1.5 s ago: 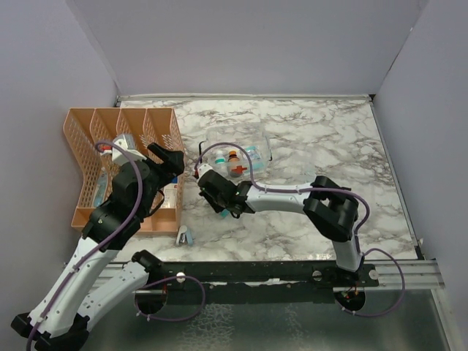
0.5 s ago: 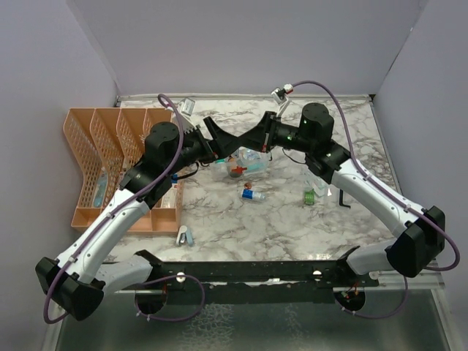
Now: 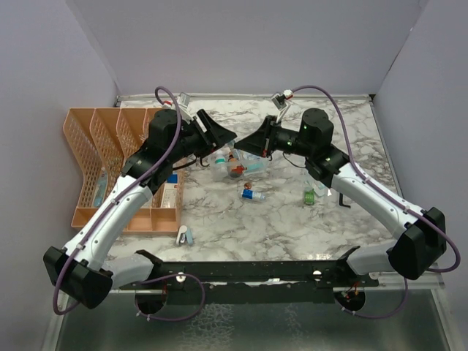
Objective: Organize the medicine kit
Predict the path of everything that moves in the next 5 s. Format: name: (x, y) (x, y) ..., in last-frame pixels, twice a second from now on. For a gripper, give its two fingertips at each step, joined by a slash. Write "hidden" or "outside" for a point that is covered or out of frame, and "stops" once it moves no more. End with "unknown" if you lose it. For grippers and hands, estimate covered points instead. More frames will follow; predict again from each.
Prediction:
clear zip bag with teal strip: (232, 150) (229, 151) (226, 153) (232, 148) (243, 150) (244, 142) (241, 129) (248, 146) (252, 155) (253, 156) (254, 159)
robot's left gripper: (225, 142)/(236, 135) (228, 147)/(233, 143) (227, 144)/(227, 144) (229, 140)/(229, 141) (238, 144)/(238, 144) (223, 119)/(233, 133) (194, 127)/(214, 136) (197, 137)/(216, 142) (199, 138)/(218, 142) stops
robot's right gripper: (235, 145)/(235, 145) (232, 152)/(233, 151) (231, 154)/(238, 149) (247, 145)/(252, 131) (250, 151)/(247, 135) (248, 139)/(248, 138) (248, 126)/(249, 126) (250, 140)/(252, 140) (253, 151)/(254, 151) (252, 151)/(257, 151) (253, 145)/(260, 145)

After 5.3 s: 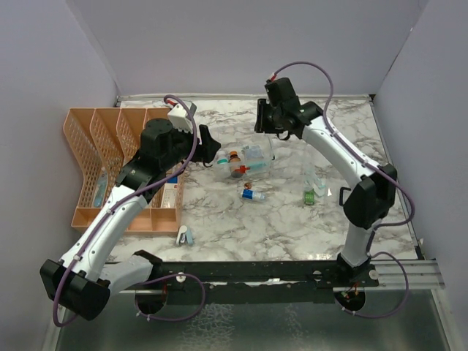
blue and white roll: (253, 195) (253, 195) (253, 195) (253, 195) (253, 195) (253, 196) (252, 192) (241, 165) (234, 153) (231, 151) (230, 147)
robot's left gripper: (202, 139)/(220, 144) (200, 138)/(221, 145) (197, 140)/(222, 149) (201, 145)/(224, 153) (202, 145)/(224, 153) (202, 145)/(225, 152) (203, 148)/(226, 153) (211, 154)/(228, 153) (223, 150)/(232, 146) (225, 145)/(231, 142) (226, 139)/(230, 137)
robot's right gripper: (256, 129)/(265, 129) (286, 152)/(297, 154) (285, 193)/(295, 198) (261, 193)/(272, 194) (253, 190)/(264, 187) (254, 196)/(262, 194) (254, 197)/(257, 197) (243, 173)/(245, 173) (235, 155)/(236, 156) (232, 154)/(233, 156) (230, 156)/(234, 159)

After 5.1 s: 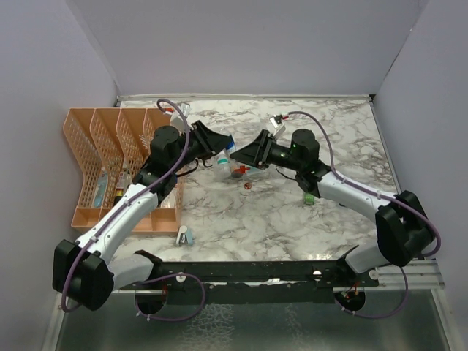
blue and white roll: (230, 146) (226, 136) hidden hidden hidden hidden hidden (230, 145) stops
robot's left gripper: (226, 138)/(230, 137) (224, 128)/(229, 129) (237, 123)/(241, 128) (238, 134)/(240, 138) (235, 137)/(237, 142) (233, 142)/(235, 147) (230, 140)/(233, 147) (228, 136)/(232, 145) (235, 129)/(238, 133) (242, 135)/(244, 136) (240, 126)/(246, 129)
robot's right gripper: (231, 156)/(235, 159) (249, 151)/(259, 152) (275, 149)/(288, 152) (279, 153)/(292, 155) (277, 156)/(291, 158) (276, 157)/(290, 159) (276, 158)/(289, 160) (276, 158)/(289, 160) (277, 158)/(289, 160) (277, 158)/(289, 160) (286, 158)/(299, 162)

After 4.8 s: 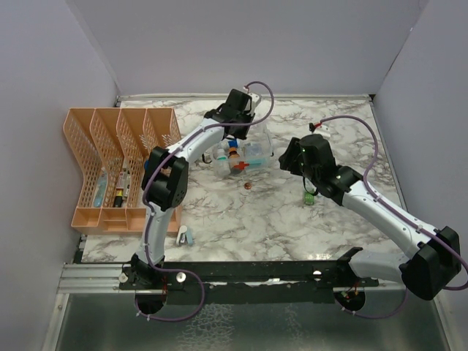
robot's left gripper: (241, 132)/(245, 134) (230, 122)/(240, 127) (203, 142)/(227, 151) (199, 139)/(225, 147) (202, 135)/(228, 140) (203, 132)/(229, 135) (204, 138)/(228, 138) (204, 138)/(228, 138) (204, 138)/(228, 138) (202, 134)/(227, 134) (201, 125)/(226, 124)
robot's right gripper: (281, 158)/(294, 161) (296, 162)/(309, 167) (298, 183)/(307, 187) (293, 191)/(302, 194) (292, 176)/(300, 179) (302, 176)/(318, 182) (303, 190)/(318, 195) (302, 196)/(314, 199) (303, 193)/(310, 195) (297, 161)/(304, 163) (285, 141)/(292, 144)

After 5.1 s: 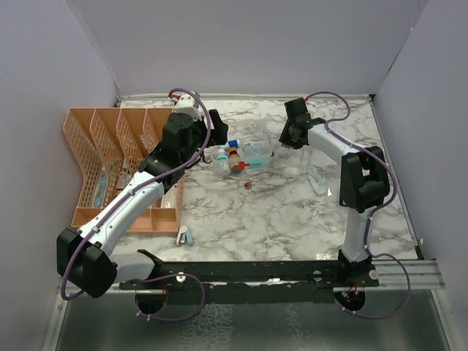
robot's left gripper: (201, 127)/(226, 125) (199, 129)/(224, 127) (199, 124)/(225, 124) (201, 126)/(227, 128) (204, 127)/(229, 129) (204, 131)/(229, 133) (206, 134)/(231, 136) (208, 135)/(232, 137) stops
robot's right gripper: (283, 141)/(290, 144) (279, 146)/(289, 150) (283, 143)/(292, 147) (288, 169)/(297, 173) (286, 175)/(298, 178) (295, 176)/(313, 179) (304, 181)/(321, 186) (303, 186)/(317, 190) (302, 185)/(314, 188) (308, 184)/(322, 187) (302, 188)/(312, 191)

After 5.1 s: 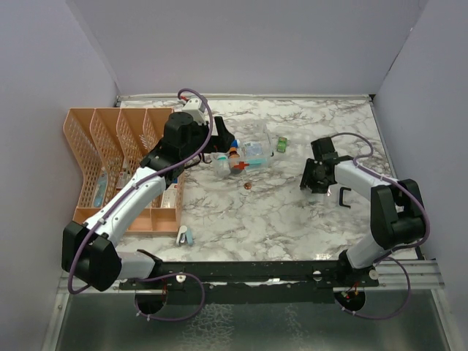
flat white and teal packet: hidden hidden (314, 185) (307, 168) (296, 151) (289, 152) stops
robot's left gripper: (211, 136)/(234, 137) (211, 136)/(234, 137) (211, 136)/(235, 137) (207, 132)/(231, 134) (209, 119)/(233, 120) (209, 113)/(234, 115) (212, 108)/(237, 111) (218, 109)/(243, 113) (222, 120)/(247, 119) (221, 126)/(245, 123) (225, 126)/(249, 125)
robot's right gripper: (303, 187)/(313, 191) (303, 188)/(314, 190) (306, 187)/(310, 187) (303, 161)/(307, 161) (288, 144)/(292, 143) (284, 158)/(287, 154) (283, 159)/(288, 152) (295, 145)/(305, 141) (314, 147)/(324, 147) (317, 163)/(325, 164) (316, 170)/(322, 171)

